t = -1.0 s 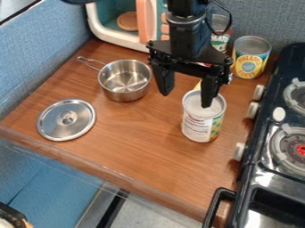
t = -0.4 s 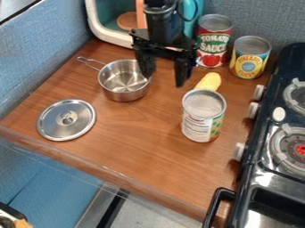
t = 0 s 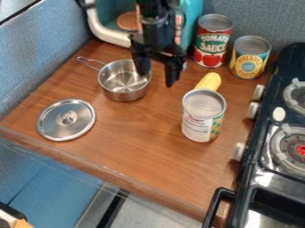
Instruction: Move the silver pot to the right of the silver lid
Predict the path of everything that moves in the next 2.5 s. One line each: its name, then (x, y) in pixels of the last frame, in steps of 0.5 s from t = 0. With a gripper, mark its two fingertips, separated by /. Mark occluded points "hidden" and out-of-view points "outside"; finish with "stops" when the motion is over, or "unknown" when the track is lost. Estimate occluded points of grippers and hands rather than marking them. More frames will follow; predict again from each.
silver pot with wire handle: (123, 79) (123, 79) (127, 81) (130, 81) (128, 107) (126, 135)
round silver lid: (66, 120) (66, 120) (66, 120) (66, 120) (70, 119) (73, 118)
black robot gripper: (142, 75)/(169, 86) (137, 87)/(157, 99) (143, 92)/(152, 99) (148, 91)/(153, 95) (147, 120)/(153, 124) (145, 150)/(152, 154)

